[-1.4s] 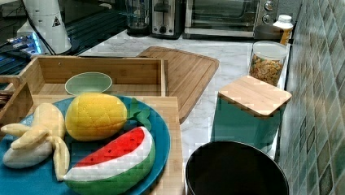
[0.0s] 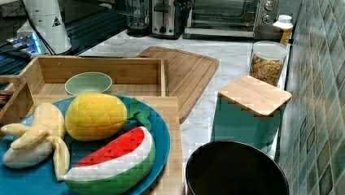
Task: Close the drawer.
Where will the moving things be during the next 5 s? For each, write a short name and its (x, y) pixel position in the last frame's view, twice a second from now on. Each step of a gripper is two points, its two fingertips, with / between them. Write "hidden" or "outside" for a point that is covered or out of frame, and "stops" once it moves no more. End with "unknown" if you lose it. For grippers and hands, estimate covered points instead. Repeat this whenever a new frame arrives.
wooden drawer: (96, 81) (96, 81) (96, 81) (96, 81) (96, 81) (96, 81) (95, 82) (95, 83) (93, 90) (88, 103) (84, 116)
robot gripper: (181, 24)/(184, 24) (173, 27)/(176, 27) (165, 30)/(167, 30) (149, 37)/(152, 38) (128, 48)/(131, 49) (117, 56)/(120, 56) (113, 60)/(116, 61) (109, 65)/(112, 65) (104, 71)/(107, 72) (98, 82)/(101, 82) (91, 92)/(95, 93)

